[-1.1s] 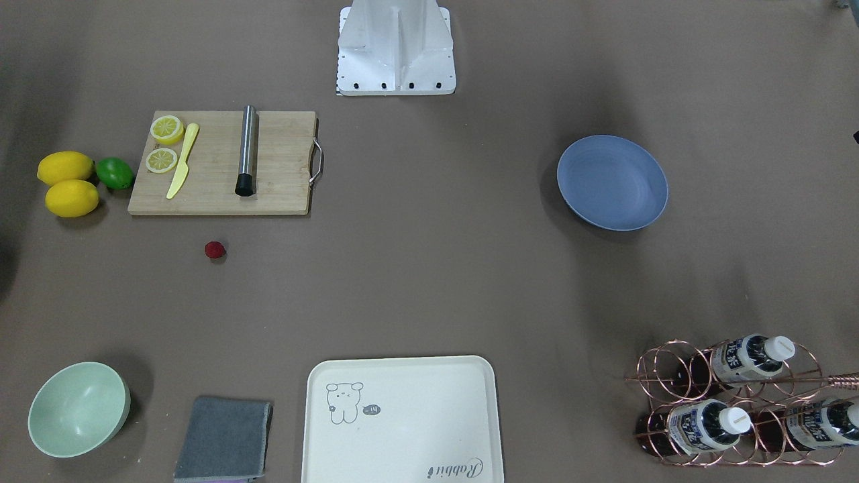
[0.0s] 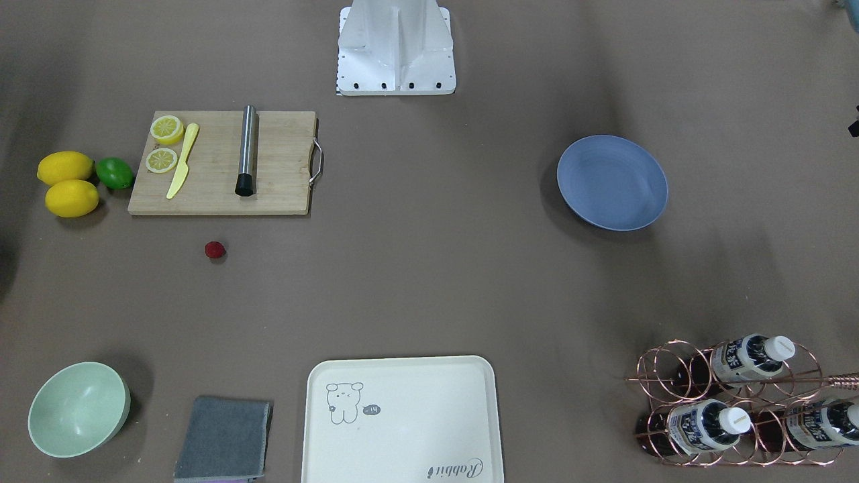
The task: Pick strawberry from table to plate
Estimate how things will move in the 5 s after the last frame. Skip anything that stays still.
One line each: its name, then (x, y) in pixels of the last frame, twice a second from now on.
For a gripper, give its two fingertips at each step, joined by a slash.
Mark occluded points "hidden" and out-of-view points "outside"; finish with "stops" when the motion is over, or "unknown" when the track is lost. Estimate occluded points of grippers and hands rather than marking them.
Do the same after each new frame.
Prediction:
blue plate: (613, 182) (613, 182) (613, 182) (613, 182) (613, 182) (611, 183) (600, 184) (564, 188) (511, 191) (468, 188) (425, 185)
robot's left gripper: outside/(853, 133) outside/(843, 129) outside/(829, 130) (798, 147)/(757, 147) (713, 178)/(674, 178) (674, 186)/(640, 185) (651, 187)/(642, 187) (621, 180)/(619, 180) (534, 185)/(533, 185) (470, 172)/(468, 172) (450, 171)/(447, 171)
robot's right gripper: outside outside outside outside outside outside outside outside (126, 229)/(82, 237) (215, 248)/(174, 254) (234, 247)/(197, 253)

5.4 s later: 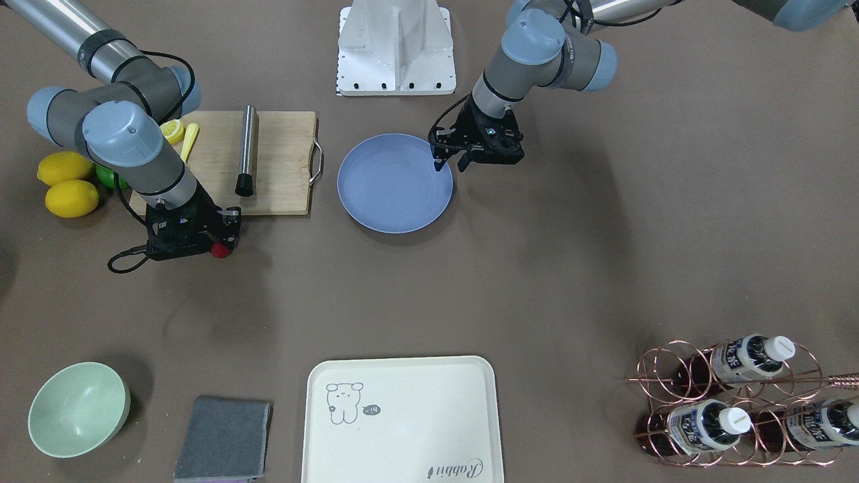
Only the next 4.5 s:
red strawberry: (220, 250) (272, 220) (325, 190) (353, 181) (373, 178) (393, 176) stops
robot's left gripper: (455, 170)/(441, 170) (476, 176)/(442, 175) (565, 206)/(524, 204) (635, 217)/(593, 213) (642, 216)/(599, 212) (642, 215)/(600, 210) (709, 210)/(665, 204) (856, 200)/(801, 191) outside outside
robot's right gripper: (232, 249)/(210, 252) (250, 243)/(233, 246) (327, 197)/(311, 200) (392, 171)/(378, 173) (408, 177)/(390, 179) (400, 168)/(353, 172) (255, 182)/(197, 188) outside outside outside

